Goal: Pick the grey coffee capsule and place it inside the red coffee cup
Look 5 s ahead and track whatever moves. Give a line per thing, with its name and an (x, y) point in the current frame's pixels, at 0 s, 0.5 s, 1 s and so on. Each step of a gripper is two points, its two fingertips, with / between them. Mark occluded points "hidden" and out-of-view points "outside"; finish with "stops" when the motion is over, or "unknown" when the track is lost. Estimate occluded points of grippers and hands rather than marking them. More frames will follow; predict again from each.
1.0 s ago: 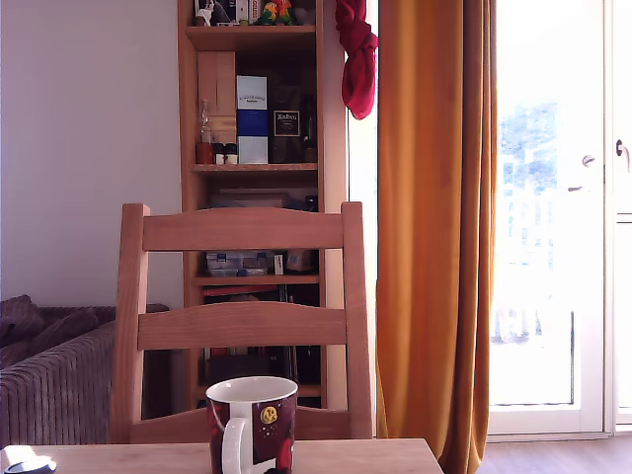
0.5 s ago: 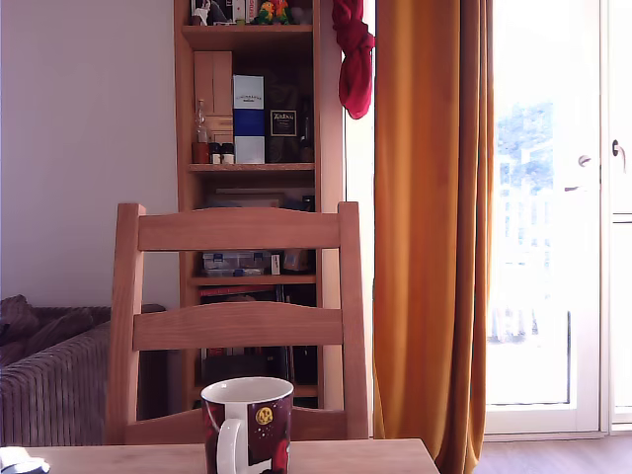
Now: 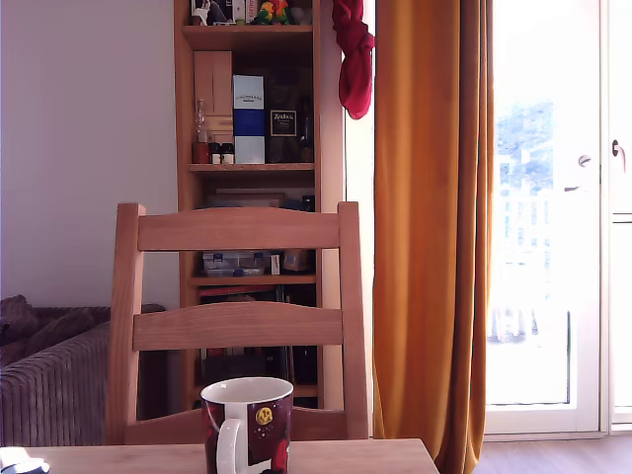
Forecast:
grey coffee capsule: (28, 470) (28, 470) (28, 470) (28, 470) (28, 470) (28, 470) (28, 470) (28, 470) (116, 395) (209, 332) (235, 343)
gripper: outside (1, 337)/(37, 319) outside/(55, 390) outside/(59, 472) outside/(67, 470) outside outside outside (98, 399)/(132, 388) (201, 332)/(230, 318) (224, 342)/(255, 331)

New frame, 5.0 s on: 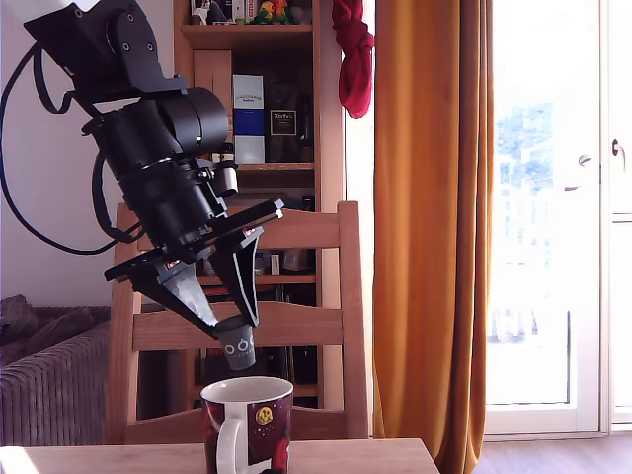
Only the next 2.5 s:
grey coffee capsule: (236, 344) (224, 356) hidden hidden hidden hidden
gripper: (224, 343)/(256, 331) (213, 355)/(245, 345) (205, 360)/(252, 346) (198, 338)/(214, 336) (134, 228)/(135, 228) (49, 208)/(50, 208)

